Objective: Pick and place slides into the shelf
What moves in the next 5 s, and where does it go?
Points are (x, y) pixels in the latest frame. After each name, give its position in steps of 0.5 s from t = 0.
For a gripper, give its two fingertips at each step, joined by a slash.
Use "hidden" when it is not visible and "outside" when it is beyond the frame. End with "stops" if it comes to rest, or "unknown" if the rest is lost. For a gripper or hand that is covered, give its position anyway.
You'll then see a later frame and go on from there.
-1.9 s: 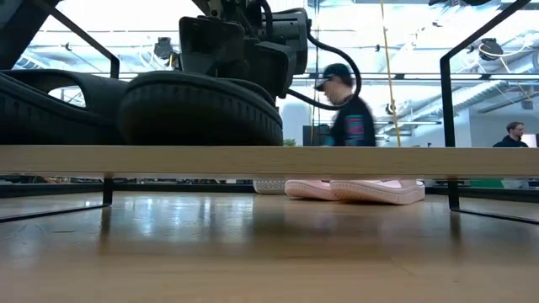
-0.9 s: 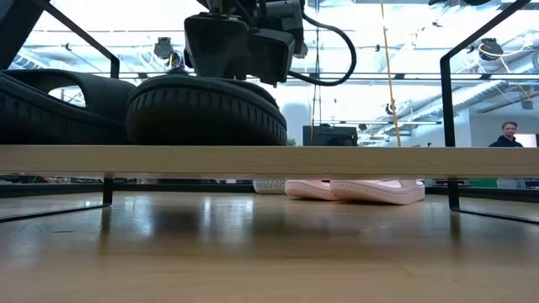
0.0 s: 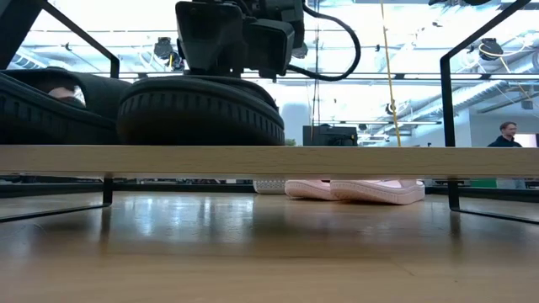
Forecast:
robot's left gripper: (194, 93)/(193, 68) (193, 93)/(193, 69) (210, 88)/(210, 64) (214, 77)/(215, 57) (235, 70)/(237, 55) (224, 71)/(226, 61) (216, 78)/(218, 70) (236, 69)/(238, 61) stops
robot's right gripper: outside outside outside outside outside outside (308, 65)/(308, 65) (314, 70)/(314, 79) (328, 88)/(327, 104) (328, 117)/(329, 135) (322, 147)/(327, 162)

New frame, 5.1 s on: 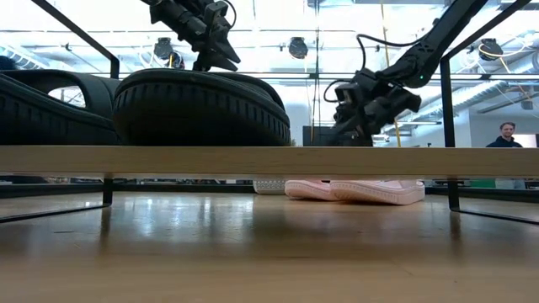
pink slide sandal: (325, 183) (325, 183) (325, 183) (324, 169) (328, 130) (330, 64) (333, 25) (347, 31) (370, 50) (389, 67) (397, 77)
robot's left gripper: (237, 71)/(239, 64) (237, 71)/(239, 64) (237, 71)/(239, 64) (236, 71)/(239, 64) (224, 78)/(227, 72) (202, 87)/(205, 80) stops
robot's right gripper: (323, 152)/(328, 166) (326, 168)/(333, 180) (318, 175)/(326, 186) (309, 170)/(310, 173) (317, 131)/(317, 131) (327, 34)/(326, 35) (326, 16)/(326, 16) (334, 16)/(334, 16) (348, 47)/(348, 47) (351, 72)/(351, 72) (359, 86)/(358, 87)

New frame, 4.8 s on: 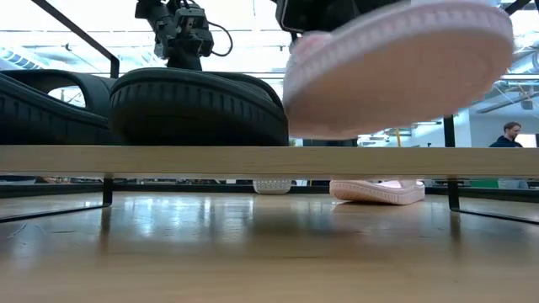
black slide sandal: (199, 108) (199, 108) (194, 108) (189, 108) (188, 108) (187, 108) (180, 107) (164, 106) (151, 106) stops
black slide sandal: (59, 109) (59, 109) (59, 109) (59, 109) (59, 109) (59, 109) (55, 109) (45, 108) (37, 107) stops
pink slide sandal: (394, 72) (401, 82) (397, 84) (392, 85) (416, 85) (409, 74) (406, 78) (389, 74) (374, 73) (366, 87) (359, 102)
robot's right gripper: (351, 75)/(350, 76) (356, 86)/(356, 86) (370, 103)/(369, 104) (348, 91)/(348, 92) (375, 104)/(375, 105) (356, 89)/(355, 89) (348, 97)/(348, 97) (332, 90)/(331, 91) (325, 101)/(325, 102) (328, 115)/(328, 115) (323, 104)/(323, 104)

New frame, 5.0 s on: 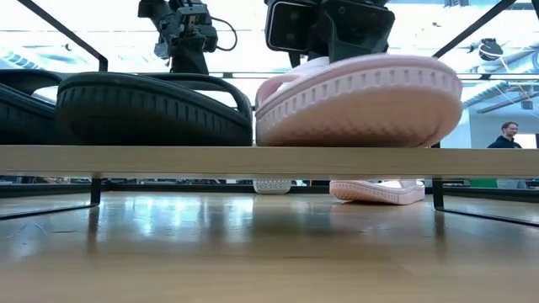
pink slide sandal: (359, 102) (361, 82) (361, 77) (362, 77) (363, 82) (363, 90) (363, 98) stops
robot's right gripper: (323, 104)/(323, 104) (325, 86)/(325, 86) (325, 85)/(325, 85) (324, 86)/(324, 86) (333, 104)/(333, 105) (325, 102)/(324, 102) (322, 101)/(322, 102) (321, 94)/(316, 106) (321, 91)/(308, 120) (309, 97)/(295, 132) (289, 101)/(280, 132)

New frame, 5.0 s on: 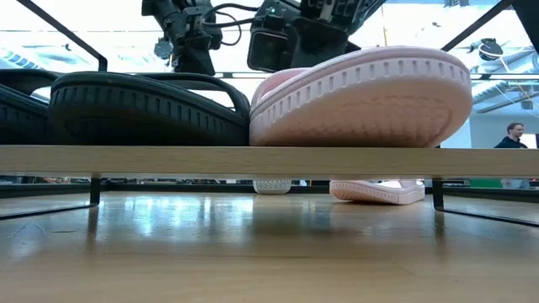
pink slide sandal: (377, 185) (377, 185) (377, 185) (377, 185) (377, 185) (379, 186) (382, 186) (383, 186) (383, 186) (377, 183) (366, 126)
robot's right gripper: (289, 101)/(280, 132) (297, 112)/(294, 130) (356, 147)/(360, 157) (379, 166)/(383, 175) (372, 171)/(376, 182) (365, 168)/(368, 180) (366, 171)/(367, 174) (363, 165)/(367, 181) (367, 175)/(369, 190) (367, 180)/(367, 181) (353, 136)/(353, 137)

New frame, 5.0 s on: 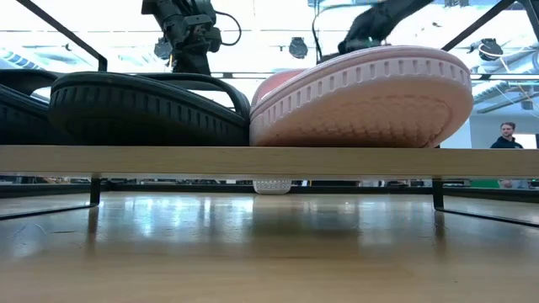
pink slide sandal: (366, 126) (387, 68) (411, 34) (439, 35) (458, 48) (465, 53) (467, 60) (469, 65) (470, 65) (475, 76) (479, 85)
robot's right gripper: (353, 136)/(353, 137) (356, 57)/(356, 57) outside (400, 18)/(400, 18) (424, 21)/(424, 21) (432, 32)/(432, 32) (435, 41)/(435, 41) (432, 51)/(432, 52) (439, 46)/(439, 46) (436, 71)/(436, 71) (421, 88)/(421, 88)

